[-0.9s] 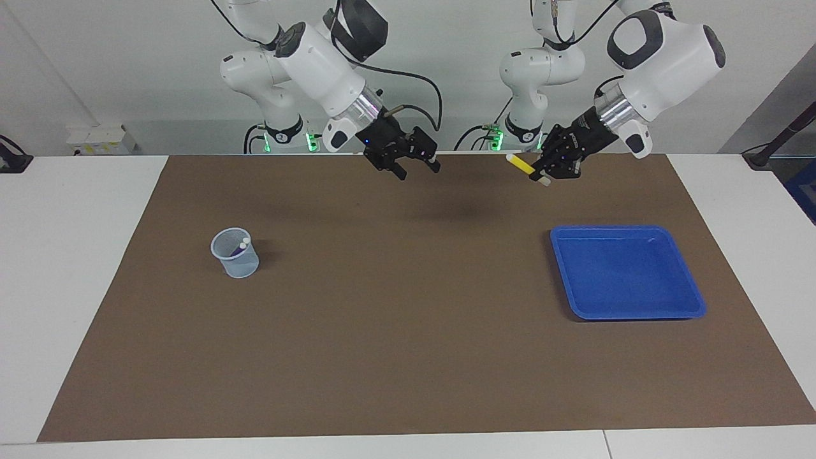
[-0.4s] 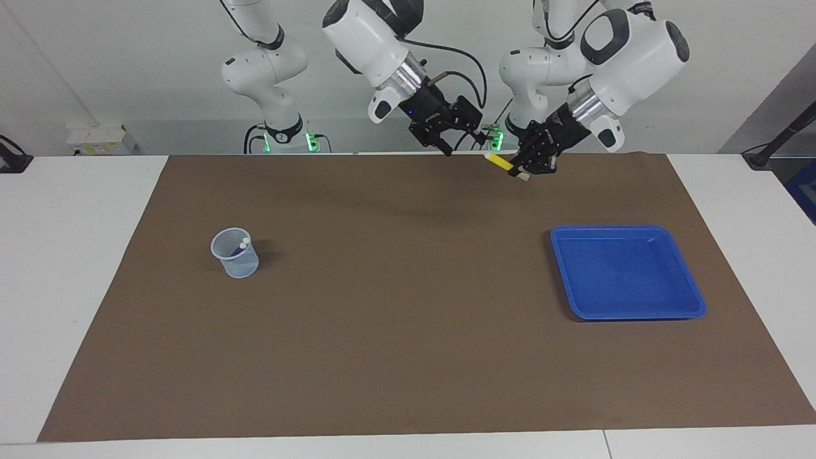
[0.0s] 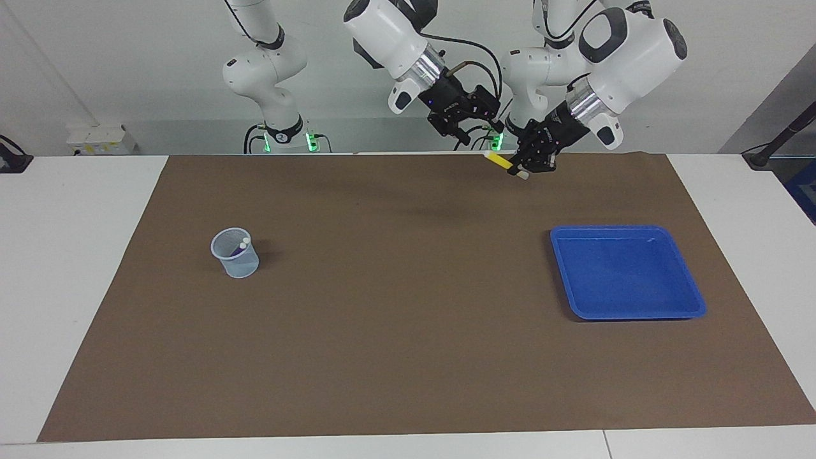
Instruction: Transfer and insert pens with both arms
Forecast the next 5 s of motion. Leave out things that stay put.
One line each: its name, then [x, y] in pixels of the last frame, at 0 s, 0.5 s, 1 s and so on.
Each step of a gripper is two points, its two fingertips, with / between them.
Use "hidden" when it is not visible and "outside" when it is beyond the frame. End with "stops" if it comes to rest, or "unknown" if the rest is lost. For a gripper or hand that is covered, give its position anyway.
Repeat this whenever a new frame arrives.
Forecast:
yellow pen: [506, 166] [506, 164] [506, 164] [507, 164] [509, 162] [509, 162] [492, 168] [437, 180] [328, 197] [252, 213] [230, 230]
robot's left gripper: [511, 173]/[509, 168] [511, 172]/[509, 167] [510, 172]/[509, 166] [511, 170]/[509, 165] [513, 170]/[511, 165] [513, 170]/[511, 165] [519, 178]/[511, 152] [534, 179]/[528, 152] [556, 171]/[573, 156] [589, 166]/[618, 159] [617, 169]/[651, 161]
robot's right gripper: [471, 143]/[502, 131] [488, 160]/[510, 152] [496, 160]/[509, 155] [494, 163]/[507, 158] [497, 163]/[504, 160] [497, 163]/[503, 161] [493, 166]/[499, 164] [442, 189]/[449, 187] [325, 208]/[332, 205] [248, 217]/[255, 213] [228, 229]/[234, 224]

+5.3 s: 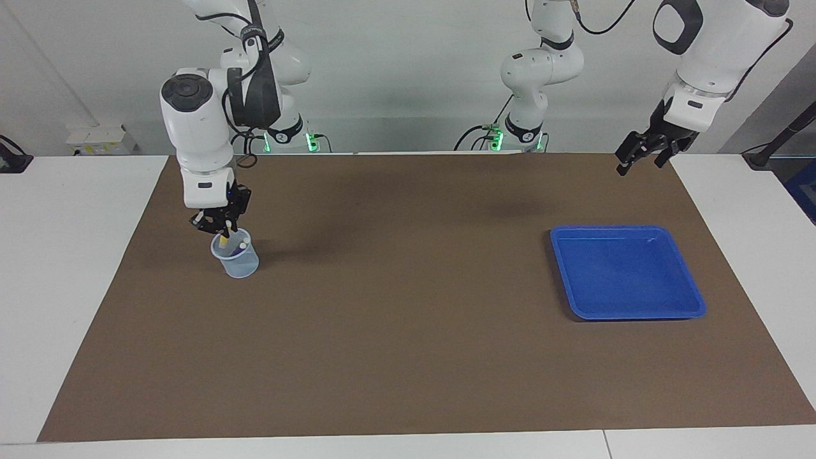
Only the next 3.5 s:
robot's right gripper: [226, 236]/[232, 231] [218, 244]/[243, 226] [210, 228]/[248, 208] [205, 188]/[248, 173] [219, 189]/[263, 179] [212, 199]/[257, 188] [206, 202]/[251, 192] [205, 201]/[251, 193]

